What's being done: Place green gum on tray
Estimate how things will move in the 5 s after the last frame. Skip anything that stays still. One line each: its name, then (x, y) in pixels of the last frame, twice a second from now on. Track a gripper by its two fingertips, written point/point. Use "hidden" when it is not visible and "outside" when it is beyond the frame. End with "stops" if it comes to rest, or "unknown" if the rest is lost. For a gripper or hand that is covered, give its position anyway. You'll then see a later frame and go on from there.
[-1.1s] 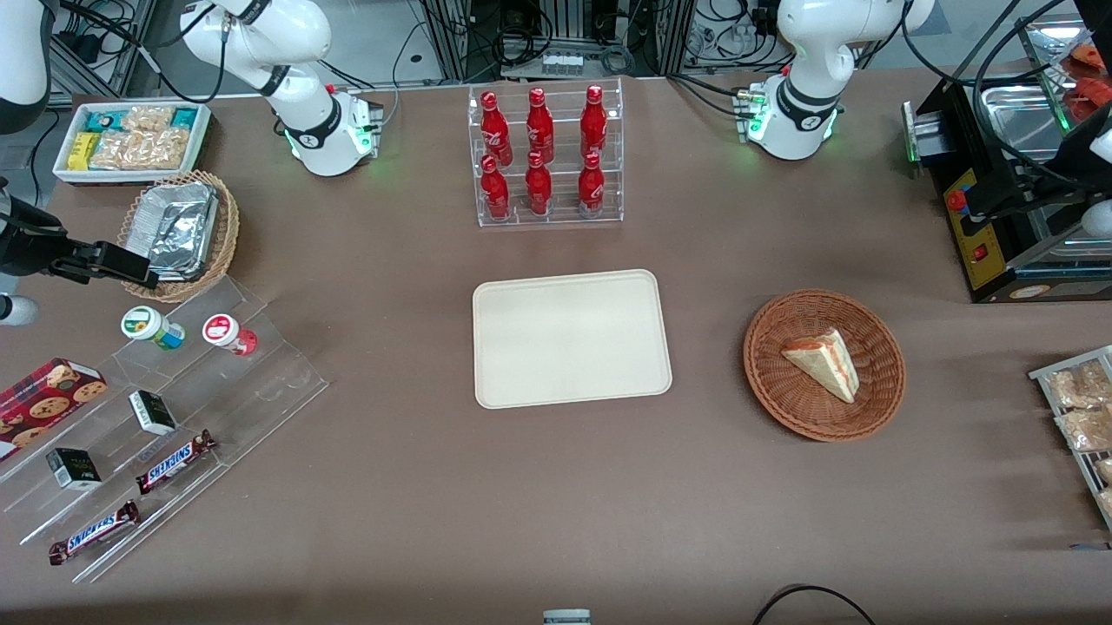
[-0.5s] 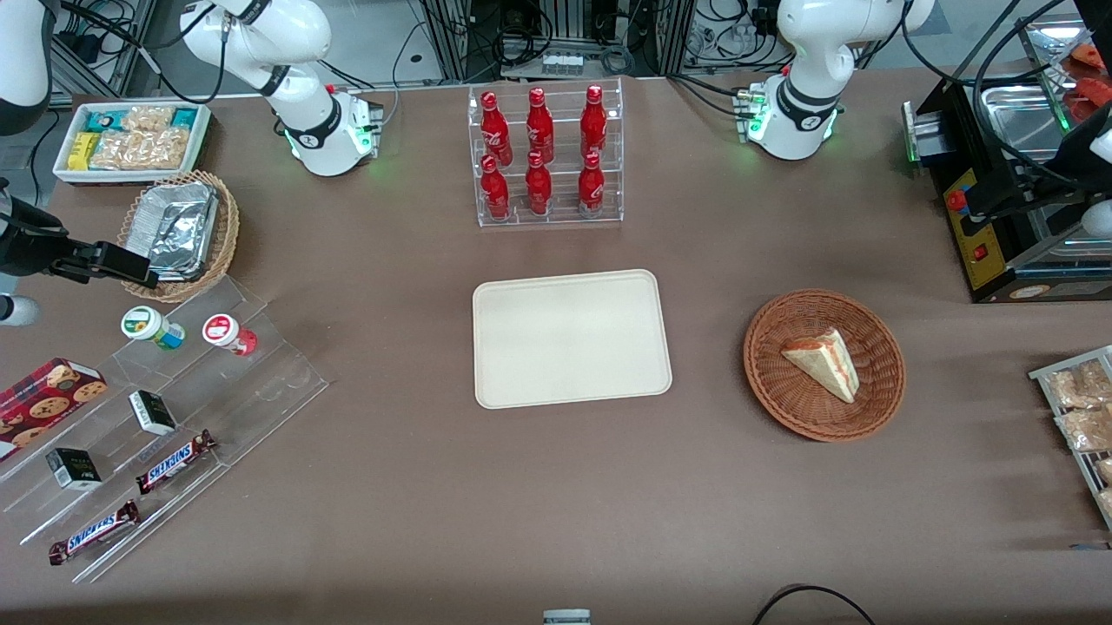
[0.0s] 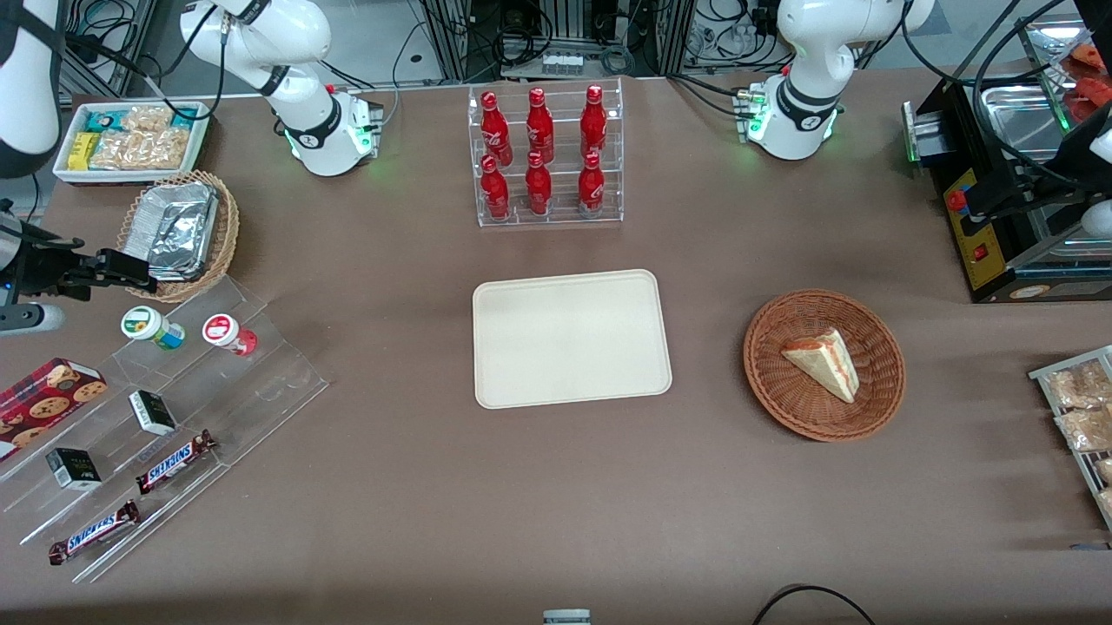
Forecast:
green gum bottle with white lid: (151, 326) (151, 326) (151, 326) (151, 326) (151, 326) (151, 326) (151, 326) (151, 326) (160, 322) (173, 315) (269, 297)
gripper: (92, 294)/(153, 287) (81, 322)/(139, 298) (82, 336)/(137, 307) (111, 333)/(162, 305) (118, 335)/(168, 307) (114, 337)/(164, 310) (120, 337)/(163, 313) (125, 338)/(165, 315) (132, 336)/(162, 319) (135, 324)/(168, 304) (236, 301)/(272, 286)

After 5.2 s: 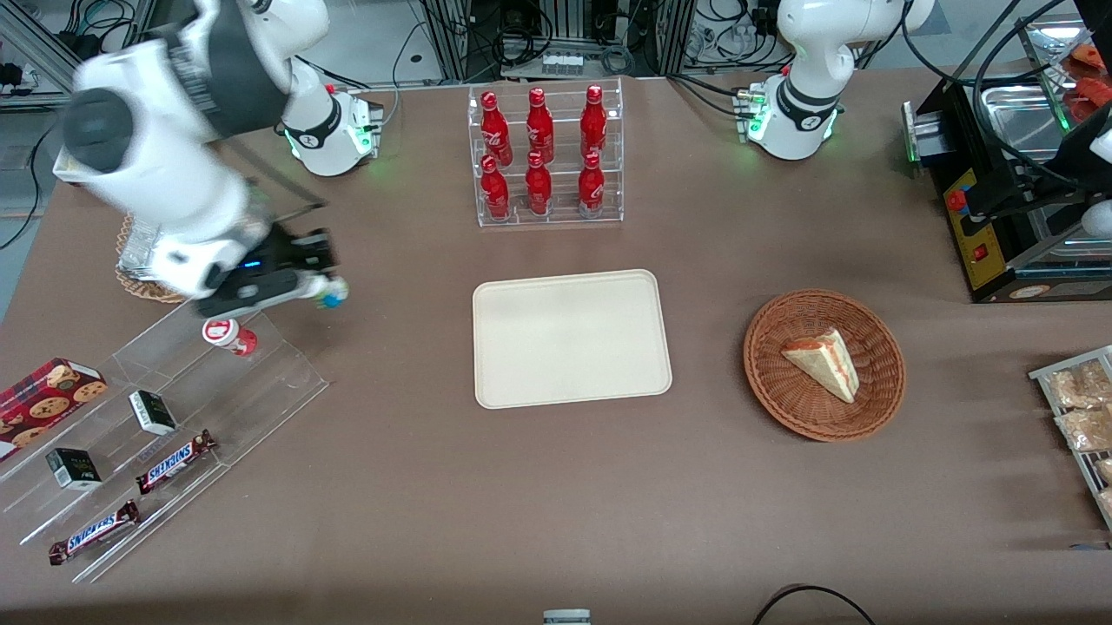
green gum bottle with white lid: (320, 288) (449, 303) (527, 315) (566, 326) stops
gripper: (296, 287)/(332, 276) (429, 298)/(463, 294) (510, 308)/(542, 307) (551, 326)/(580, 324) (553, 325)/(581, 323) (546, 324)/(592, 320) (511, 321)/(562, 321) (346, 277)/(406, 278) (182, 274)/(245, 276) (100, 278)/(163, 275) (86, 272)/(149, 270)

